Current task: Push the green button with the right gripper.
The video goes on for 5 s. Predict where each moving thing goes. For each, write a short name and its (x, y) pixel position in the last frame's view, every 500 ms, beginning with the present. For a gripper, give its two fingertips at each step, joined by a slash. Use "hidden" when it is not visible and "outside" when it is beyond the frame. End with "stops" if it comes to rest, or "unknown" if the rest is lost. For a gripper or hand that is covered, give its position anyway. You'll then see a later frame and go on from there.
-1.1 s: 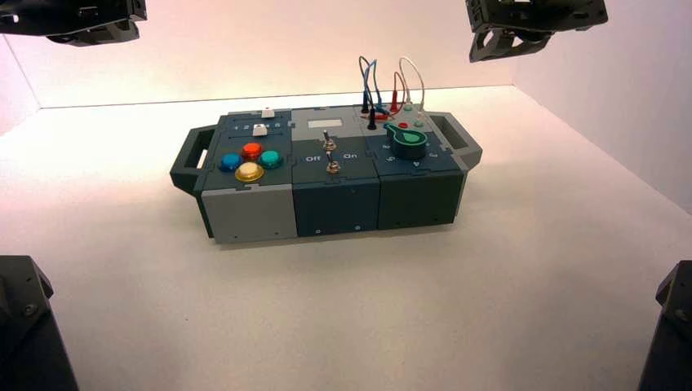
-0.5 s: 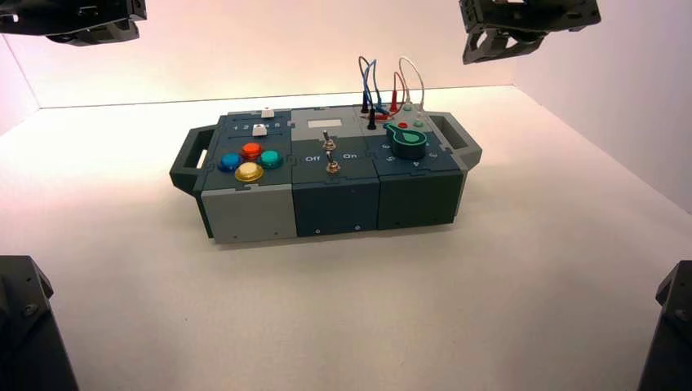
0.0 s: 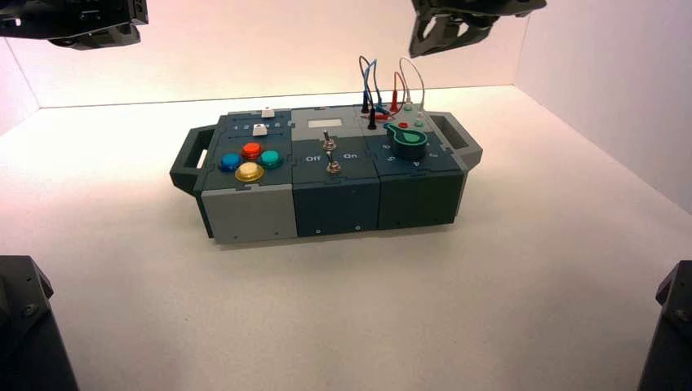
robot's right gripper: (406, 48)/(438, 46) (359, 61)/(390, 57) (324, 91)/(324, 91) (293, 112)/(294, 112) (267, 138)/(267, 138) (265, 143)/(265, 143) (265, 153)/(266, 153) (262, 156)/(263, 155) (261, 117)/(261, 117) (316, 62)/(316, 62) (394, 29)/(394, 29)

